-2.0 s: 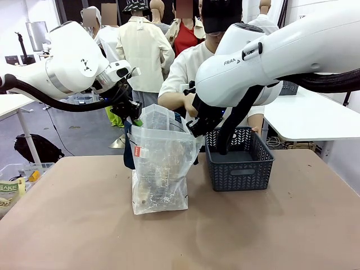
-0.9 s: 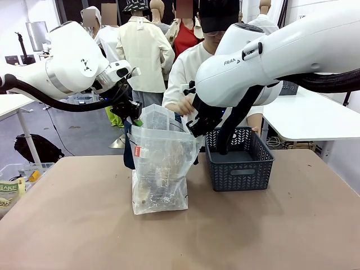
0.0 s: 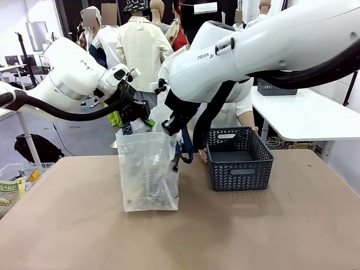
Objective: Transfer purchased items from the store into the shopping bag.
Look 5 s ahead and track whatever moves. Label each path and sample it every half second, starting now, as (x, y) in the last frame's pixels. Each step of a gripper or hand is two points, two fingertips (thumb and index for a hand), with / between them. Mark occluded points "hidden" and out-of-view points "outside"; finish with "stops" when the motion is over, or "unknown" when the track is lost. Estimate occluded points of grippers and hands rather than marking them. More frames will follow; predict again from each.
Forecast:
dark gray plastic basket: (238, 159) (233, 142) (250, 123) (276, 106) (300, 108) (313, 110) stops
hand on the left: (207, 150)/(209, 160) (205, 131)/(208, 142) (225, 112)/(232, 121) (254, 97)/(266, 106) (289, 100)/(301, 107) (307, 101)/(319, 109) (307, 105)/(318, 113) (308, 109)/(316, 116) (308, 114)/(315, 120) stops
hand on the right: (252, 129)/(257, 138) (243, 118)/(249, 125) (244, 105)/(252, 111) (251, 96)/(260, 100) (276, 91)/(282, 98) (289, 91)/(290, 99) (287, 94)/(290, 102) (286, 98)/(291, 105) (285, 101)/(291, 108) stops
robot's left gripper: (154, 125)/(153, 125) (157, 123)/(156, 123) (160, 124)/(159, 124) (164, 116)/(160, 123) (164, 115)/(162, 125) (163, 111)/(163, 121) (164, 113)/(163, 123) (169, 125)/(166, 129) (168, 128)/(168, 129) stops
robot's right gripper: (168, 140)/(168, 141) (150, 140)/(149, 140) (148, 143)/(147, 143) (146, 144)/(146, 144) (145, 144)/(145, 144) (144, 144)/(144, 144) (144, 146)/(143, 146) (143, 145)/(143, 145) (143, 145)/(143, 145) (149, 136)/(145, 140) (178, 113)/(165, 122)

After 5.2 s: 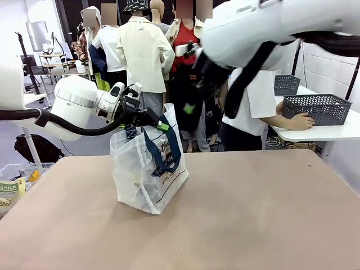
translucent shopping bag with blue handles: (148, 161) (145, 161) (132, 159) (80, 153) (51, 163) (47, 170) stops
dark gray plastic basket: (278, 85) (278, 85) (279, 84) (281, 82) (287, 80) (295, 89) (298, 98) (300, 101) stops
hand on the right: (285, 101)/(291, 108) outside outside outside (278, 72)/(280, 80) (280, 78)/(283, 86) (282, 89)/(282, 99) (285, 92)/(282, 103) (274, 97)/(273, 104) outside outside
robot's left gripper: (168, 130)/(168, 130) (166, 129)/(166, 129) (150, 125)/(149, 125) (106, 117)/(106, 117) (67, 129)/(66, 129) (59, 130)/(57, 130) (67, 118)/(54, 120) (123, 85)/(101, 84) (179, 123)/(158, 123) (182, 134)/(160, 134) (182, 134)/(161, 134)
robot's right gripper: (205, 101)/(188, 111) (326, 102)/(299, 113) outside/(344, 136) outside/(341, 131) stops

